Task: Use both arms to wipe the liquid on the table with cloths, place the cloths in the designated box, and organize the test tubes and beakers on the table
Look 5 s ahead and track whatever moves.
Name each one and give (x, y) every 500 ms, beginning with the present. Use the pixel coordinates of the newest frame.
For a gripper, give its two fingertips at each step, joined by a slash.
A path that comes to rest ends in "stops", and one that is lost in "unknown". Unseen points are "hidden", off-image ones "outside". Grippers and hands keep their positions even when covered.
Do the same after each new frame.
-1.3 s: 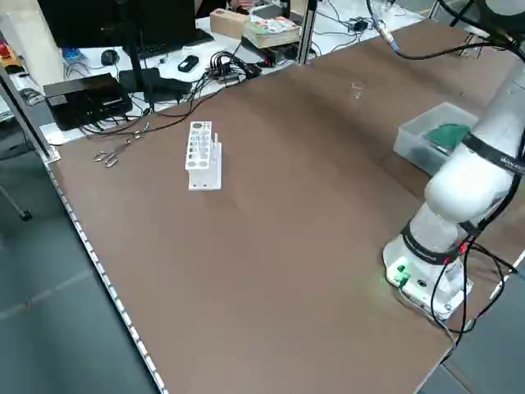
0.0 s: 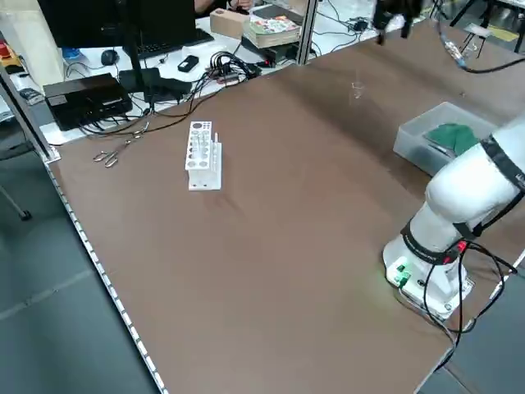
grey cloth: (435, 153) (435, 153) (435, 153) (435, 153) (435, 153) (429, 146) (402, 111) (376, 100) (350, 126) (324, 152) (307, 179)
left gripper: (380, 44)/(404, 38) (396, 79)/(418, 74) (411, 113)/(433, 111) (425, 142)/(443, 141) (428, 146)/(440, 145) (425, 140)/(432, 140) (398, 99)/(403, 99) (371, 87)/(375, 87) (341, 117)/(346, 117) (312, 147)/(317, 147) (293, 173)/(298, 173)
right gripper: outside outside outside outside outside outside outside (455, 92)/(472, 89) (449, 110)/(466, 108) (443, 127)/(461, 127) (441, 134)/(453, 135)

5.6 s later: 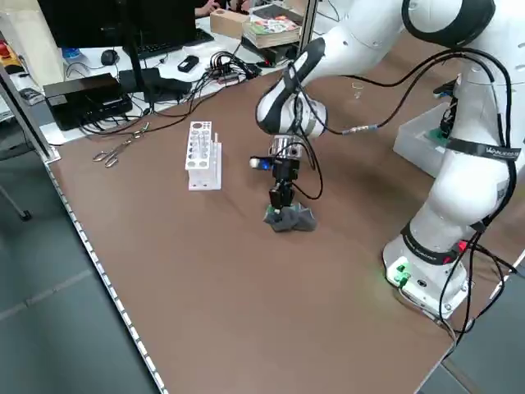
grey cloth: (290, 218) (307, 185) (324, 151) (315, 169) (307, 188) (298, 206) (314, 174) (330, 143) (385, 102) (417, 106) (450, 110)
green cloth: (450, 137) (450, 122) (450, 107) (453, 96) (457, 85) (460, 74) (455, 76) (450, 79) (462, 78) (461, 82) (459, 85)
left gripper: (276, 211)/(281, 211) (294, 177)/(299, 177) (313, 143)/(317, 144) (302, 162)/(307, 162) (292, 181)/(297, 181) (282, 199)/(287, 199) (302, 161)/(307, 161) (322, 123)/(326, 123) (374, 80)/(379, 80) (408, 85)/(413, 85) (441, 89)/(446, 89)
right gripper: (444, 136)/(449, 136) (447, 115)/(452, 115) (450, 94)/(455, 94) (453, 82)/(458, 82) (456, 69)/(461, 69) (459, 57)/(463, 57) (456, 60)/(460, 60) (453, 63)/(457, 63) (463, 67)/(468, 67) (461, 71)/(465, 71) (458, 76)/(462, 76)

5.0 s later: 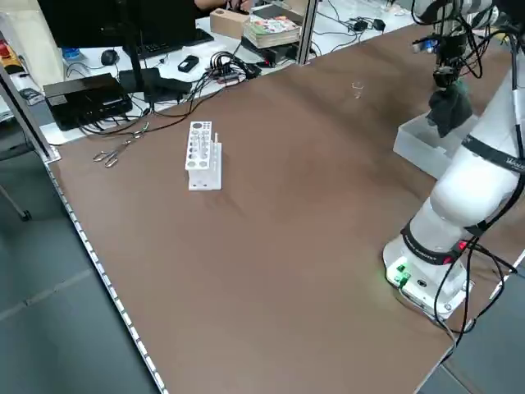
grey cloth: (450, 110) (445, 129) (440, 149) stops
left gripper: (441, 89)/(446, 89) (429, 88)/(439, 83) (417, 86)/(431, 77) (392, 81)/(405, 72) (364, 77)/(375, 67) (352, 75)/(362, 66) (350, 76)/(361, 68) (348, 77)/(360, 70) (349, 78)/(359, 72) (351, 79)/(358, 75) (352, 80)/(357, 76)
right gripper: (458, 76)/(462, 76) (462, 79)/(466, 79) (466, 82)/(470, 82) outside outside outside outside outside outside outside outside

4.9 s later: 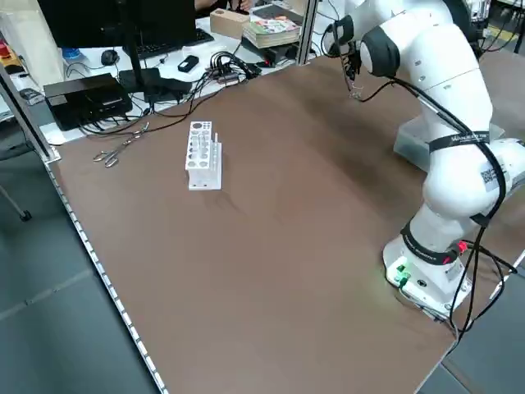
glass test tube: (357, 83) (356, 83) (355, 82) (354, 79) (344, 70) (333, 59) (305, 63) (265, 79) (233, 96) (211, 118) (203, 131)
left gripper: (352, 80)/(357, 76) (351, 78)/(356, 75) (352, 74)/(356, 72) (353, 70)/(357, 67) (344, 58)/(348, 56) (333, 44)/(337, 42) (305, 44)/(310, 43) (265, 54)/(270, 52) (232, 68)/(238, 67) (210, 92)/(215, 90) (200, 102)/(208, 100)
right gripper: outside (474, 110)/(479, 111) (471, 111)/(479, 112) (465, 113)/(480, 115) outside outside outside outside (394, 31)/(405, 33) (377, 50)/(389, 55) (366, 63)/(379, 71)

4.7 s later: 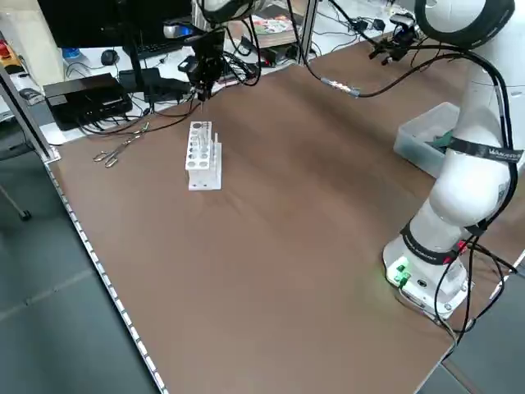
glass test tube: (203, 126) (203, 134) (203, 142) (203, 149) stops
small glass beaker: (357, 90) (357, 90) (357, 90) (357, 90) (357, 90) (357, 91) (356, 92) (362, 81) (370, 67) (384, 53) (421, 36)
left gripper: (201, 101)/(206, 99) (200, 103)/(209, 100) (198, 105)/(213, 101) (200, 100)/(220, 95) (214, 65)/(239, 61) outside outside outside outside outside outside
right gripper: (370, 57)/(383, 64) (364, 67)/(376, 75) (358, 77)/(370, 87) (353, 86)/(364, 96) (350, 87)/(362, 97) (349, 90)/(360, 98) (349, 93)/(359, 100) (356, 83)/(365, 89) (364, 70)/(373, 75) (377, 56)/(388, 60) (414, 40)/(427, 43)

